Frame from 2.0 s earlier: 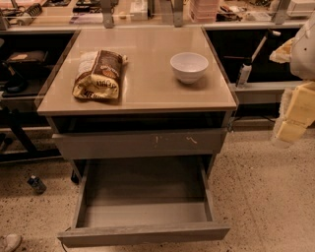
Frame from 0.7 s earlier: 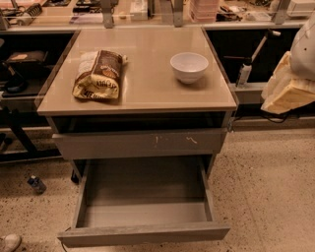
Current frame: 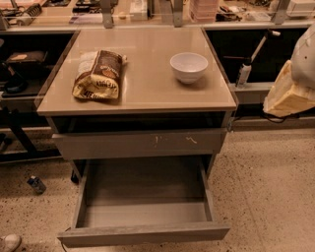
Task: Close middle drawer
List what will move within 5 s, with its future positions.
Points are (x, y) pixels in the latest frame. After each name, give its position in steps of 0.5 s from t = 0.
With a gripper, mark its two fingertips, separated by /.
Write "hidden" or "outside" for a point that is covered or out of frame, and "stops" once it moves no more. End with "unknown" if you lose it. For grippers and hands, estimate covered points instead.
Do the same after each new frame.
robot gripper: (264, 102)/(265, 110) (261, 148)/(262, 155) (249, 190)/(249, 197) (247, 198)/(247, 205) (241, 210)/(241, 217) (216, 224)/(215, 230) (200, 235)/(198, 241) (198, 238)/(197, 244) (191, 245)/(190, 250) (185, 243)/(183, 248) (181, 239)/(180, 245)

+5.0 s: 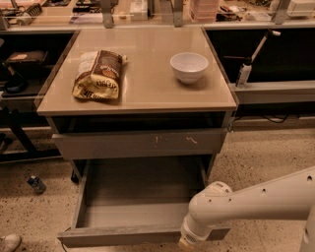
gray wooden drawer: (145, 199) (145, 198) (145, 197) (145, 195) (144, 187) (144, 186) stops
robot gripper: (181, 239)/(180, 245) (180, 237)/(179, 243) (180, 237)/(179, 243) (181, 233)/(178, 245) (183, 221)/(176, 250) (183, 222)/(176, 250) (182, 228)/(176, 250) (179, 228)/(175, 244) (176, 227)/(174, 237) (174, 225)/(173, 230) (171, 218)/(170, 223)

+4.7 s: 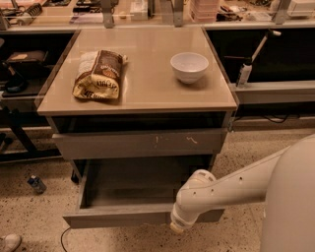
gray wooden drawer: (144, 186) (144, 183) (144, 182) (144, 181) (144, 176) (144, 172) (144, 171) (144, 171) (144, 171) (144, 171) (144, 168)
robot gripper: (173, 223)/(172, 228) (170, 216)/(169, 221) (169, 213)/(168, 218) (169, 213)/(168, 219) (171, 205)/(166, 230) (172, 198)/(163, 241) (172, 202)/(165, 235) (170, 207)/(167, 225) (168, 210)/(167, 215) (166, 201)/(165, 205) (161, 192)/(161, 196)

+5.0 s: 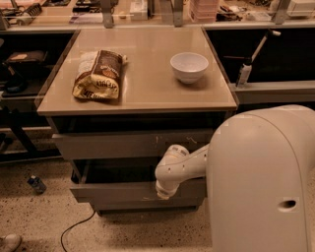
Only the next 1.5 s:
robot gripper: (161, 192)/(161, 196) (161, 192)/(161, 196) (161, 191)/(161, 196) (163, 187)/(160, 204)

